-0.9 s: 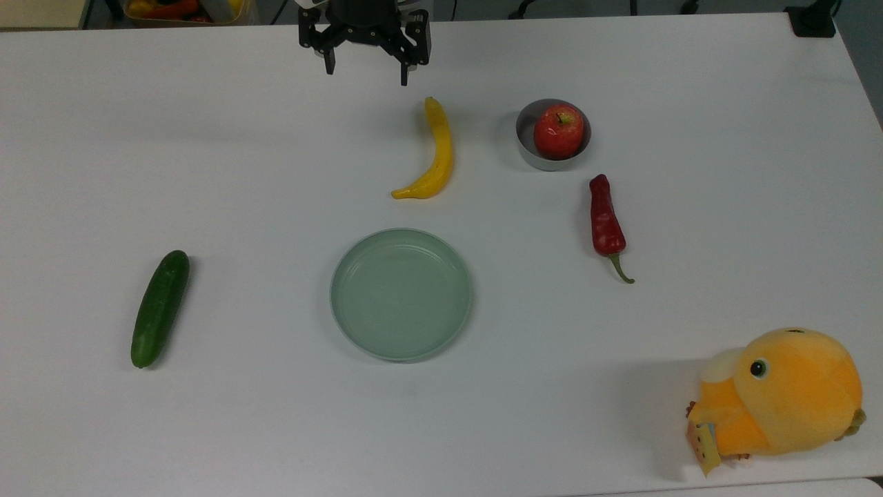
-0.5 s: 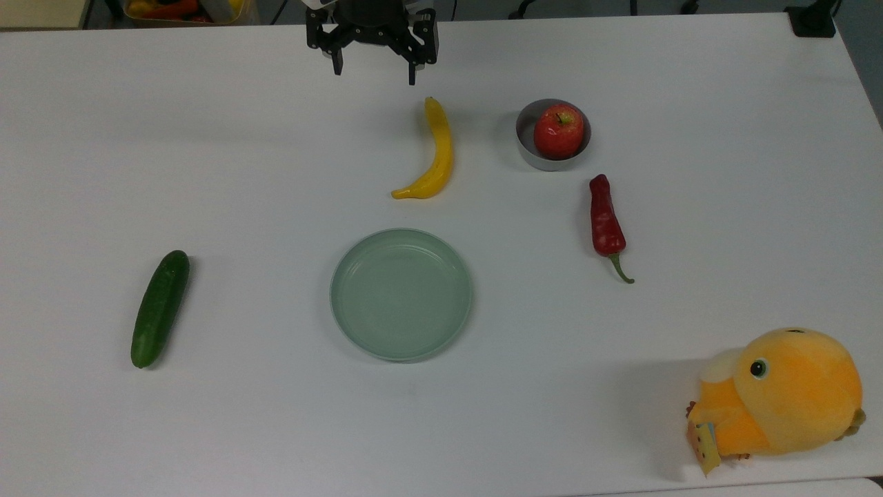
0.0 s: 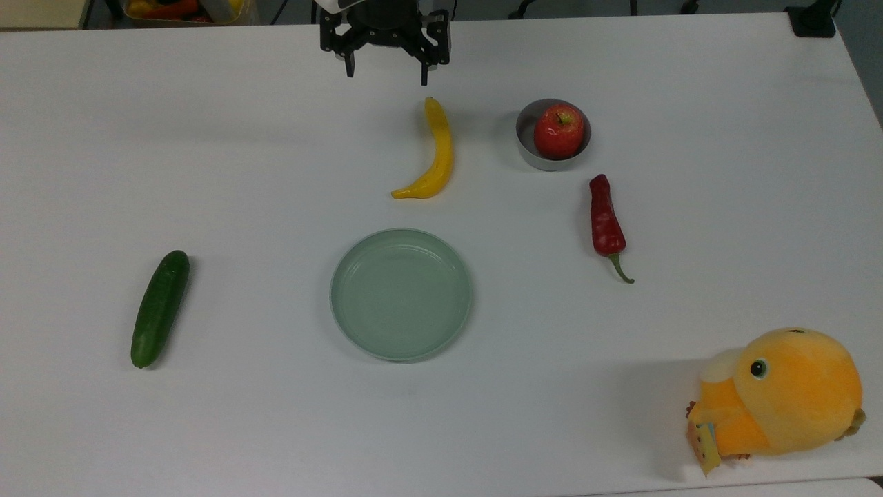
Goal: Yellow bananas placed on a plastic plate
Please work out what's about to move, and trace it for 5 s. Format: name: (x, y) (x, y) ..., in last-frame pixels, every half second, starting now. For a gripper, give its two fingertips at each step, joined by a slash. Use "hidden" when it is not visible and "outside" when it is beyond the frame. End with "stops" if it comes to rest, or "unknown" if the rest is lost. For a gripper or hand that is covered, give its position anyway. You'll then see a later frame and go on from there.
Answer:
yellow banana: (439, 156) (439, 156) (439, 156) (443, 156) (444, 166) (425, 197) (402, 276) (401, 306) stops
gripper: (354, 74)/(421, 81) (393, 118)/(454, 124) (422, 136)/(479, 140) (427, 149)/(472, 153) (445, 161)/(461, 163) (433, 199)/(450, 203) (398, 247)/(418, 255) (377, 238)/(433, 262) (368, 216)/(428, 237) (365, 162)/(429, 171) (369, 116)/(435, 121)

